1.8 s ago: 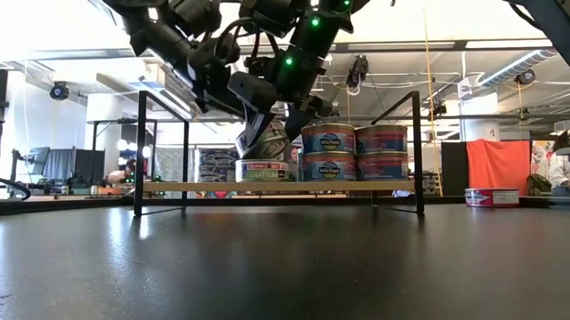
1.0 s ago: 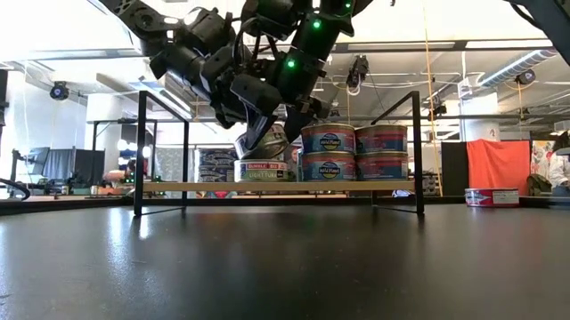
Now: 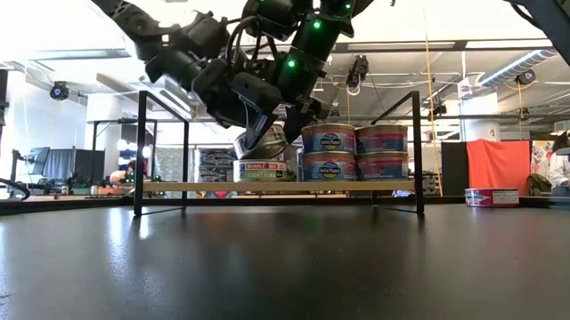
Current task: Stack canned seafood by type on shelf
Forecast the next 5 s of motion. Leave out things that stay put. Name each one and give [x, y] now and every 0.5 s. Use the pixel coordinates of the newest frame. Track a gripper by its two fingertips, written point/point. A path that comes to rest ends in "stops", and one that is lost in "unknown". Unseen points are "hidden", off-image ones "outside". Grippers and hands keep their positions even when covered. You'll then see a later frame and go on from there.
left gripper: [266, 133]/[271, 130] [264, 137]/[269, 134] [261, 139]/[266, 136] [257, 139]/[262, 137] [255, 137]/[260, 134] [253, 135]/[258, 132] [255, 135]/[259, 133] [258, 130]/[263, 127] [258, 138]/[263, 135] [256, 130]/[260, 127] [247, 133]/[252, 131]
right gripper: [248, 149]/[289, 143] [251, 156]/[290, 150] [254, 158]/[292, 152] [258, 157]/[294, 150] [250, 151]/[289, 147] [244, 148]/[283, 145] [247, 150]/[285, 146] [249, 153]/[288, 148] [252, 156]/[287, 151] [248, 155]/[283, 148] [246, 156]/[282, 150]

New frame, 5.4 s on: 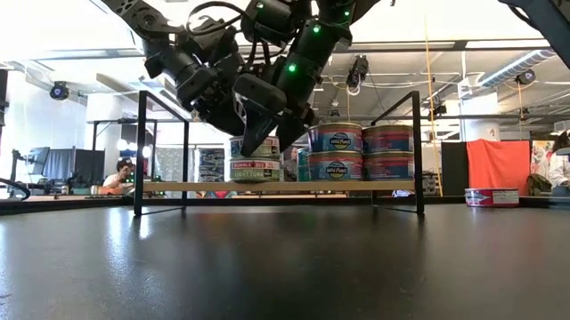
green Bumble Bee tuna can: [255, 148] [253, 148] [255, 148] [253, 148] [249, 148] [250, 149] [254, 149] [266, 151] [261, 151] stops
green Bumble Bee tuna can: [253, 170] [252, 171] [254, 171] [252, 171] [249, 171] [249, 171] [253, 172] [266, 172] [261, 172] stops
blue and pink Wild Planet can: [336, 139] [336, 139] [336, 139] [336, 139] [336, 139] [336, 139] [336, 139] [335, 139] [327, 138] [314, 138] [314, 138]
blue and pink Wild Planet can: [336, 166] [336, 166] [336, 166] [336, 166] [336, 166] [336, 166] [336, 166] [335, 166] [327, 166] [317, 166] [317, 166]
left gripper: [240, 136]/[246, 133] [239, 137]/[244, 134] [241, 138]/[247, 135] [241, 139]/[247, 136] [240, 139]/[245, 137] [240, 140]/[246, 137] [242, 140]/[247, 137] [255, 134]/[260, 131] [256, 75]/[261, 71] outside outside
right gripper: [245, 156]/[281, 152] [243, 156]/[279, 154] [247, 157]/[281, 154] [257, 166]/[279, 162] [269, 178]/[276, 174] [276, 152]/[284, 150] [292, 101]/[302, 103] [322, 109]/[332, 110] [328, 126]/[335, 126] [324, 82]/[330, 82] [434, 49]/[439, 48]

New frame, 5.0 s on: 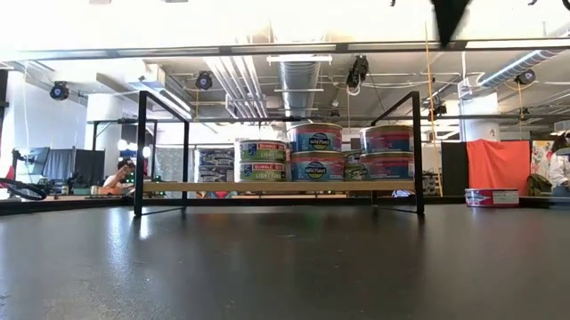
left gripper: outside outside [222, 28]/[228, 24] [221, 42]/[227, 37] [220, 55]/[226, 51] [226, 86]/[235, 79] outside outside outside [379, 82]/[405, 59] [343, 196]/[484, 189]
right gripper: [442, 47]/[446, 46] [519, 128]/[523, 123] [565, 176]/[568, 169] outside outside outside outside outside outside outside outside

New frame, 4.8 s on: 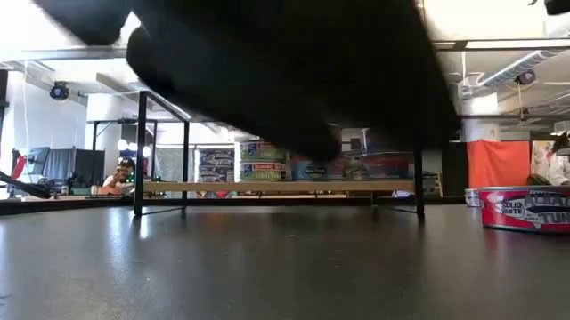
red albacore tuna can: [531, 209] [531, 209] [522, 210] [508, 212] [514, 212] [520, 212] [524, 212] stops
left gripper: [331, 156]/[452, 138] [361, 254]/[533, 265] [407, 233]/[517, 226] [434, 234]/[513, 238] [456, 233]/[505, 242] [460, 230]/[501, 239] [483, 235]/[520, 248] [492, 236]/[525, 247] [481, 232]/[520, 238] [471, 231]/[530, 241] [460, 230]/[539, 243]

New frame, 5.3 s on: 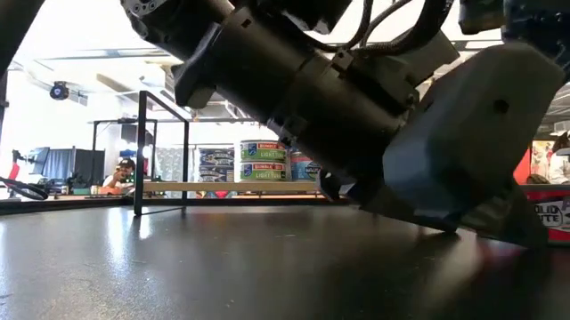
red albacore tuna can: [527, 214] [529, 214] [531, 214] [465, 194] [382, 168] [298, 142] [202, 133] [173, 144] [186, 165] [187, 169] [184, 170]
left gripper: [454, 229]/[545, 244] [449, 230]/[550, 248] [451, 230]/[557, 250] [395, 206]/[493, 224] [324, 178]/[410, 191] [254, 149]/[328, 157] [163, 145]/[226, 141] [140, 157]/[196, 149] [156, 176]/[210, 171] [157, 179]/[209, 178] [156, 180]/[206, 184]
right gripper: outside [559, 185]/[568, 185] outside outside outside [526, 131]/[547, 124] [519, 124]/[539, 116] [504, 107]/[519, 103] [485, 82]/[492, 84] [478, 71]/[486, 73] [470, 30]/[477, 31]

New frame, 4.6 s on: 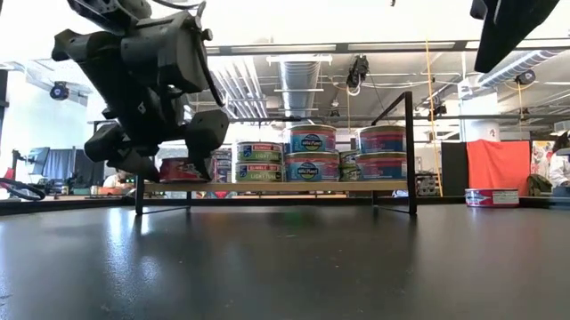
left gripper: [158, 180]/[209, 179] [155, 180]/[206, 185] [154, 181]/[203, 188] [154, 181]/[201, 189] [151, 181]/[199, 186] [152, 181]/[202, 180] [154, 182]/[207, 179] [155, 180]/[207, 178] [155, 174]/[204, 174] [159, 178]/[210, 174] [161, 172]/[213, 167]
right gripper: [477, 70]/[485, 72] [468, 20]/[475, 21] outside outside [254, 45]/[258, 50] [251, 52]/[255, 58] [252, 50]/[256, 56] [254, 49]/[257, 57] [259, 45]/[259, 59] [264, 46]/[264, 67] [267, 48]/[268, 72]

